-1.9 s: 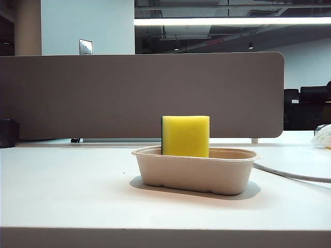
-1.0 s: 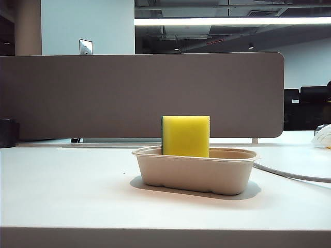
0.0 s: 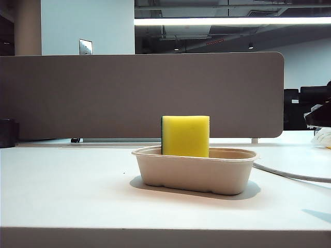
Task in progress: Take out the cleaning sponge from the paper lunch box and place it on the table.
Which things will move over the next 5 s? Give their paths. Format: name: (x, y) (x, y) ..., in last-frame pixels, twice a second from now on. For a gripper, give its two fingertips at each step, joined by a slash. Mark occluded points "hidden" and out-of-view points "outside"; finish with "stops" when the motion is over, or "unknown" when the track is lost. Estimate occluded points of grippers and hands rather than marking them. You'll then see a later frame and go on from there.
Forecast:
yellow cleaning sponge: (185, 149) (185, 149) (185, 149) (185, 149) (185, 149) (185, 149) (187, 143) (167, 131) (64, 109) (56, 153) (41, 168)
robot's left gripper: outside outside (21, 151)/(23, 151) (21, 151)/(23, 151) (48, 31)/(55, 14) (139, 73)/(167, 55) (172, 127)/(203, 126) (183, 108)/(185, 107) (65, 88)/(67, 89) (31, 84)/(62, 102) (23, 19)/(27, 19)

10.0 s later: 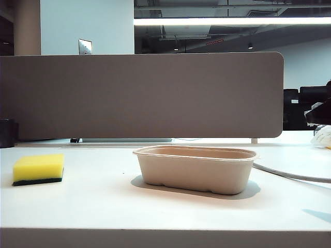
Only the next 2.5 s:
robot's right gripper: (310, 116)/(310, 116) (310, 116)/(310, 116) outside outside outside outside

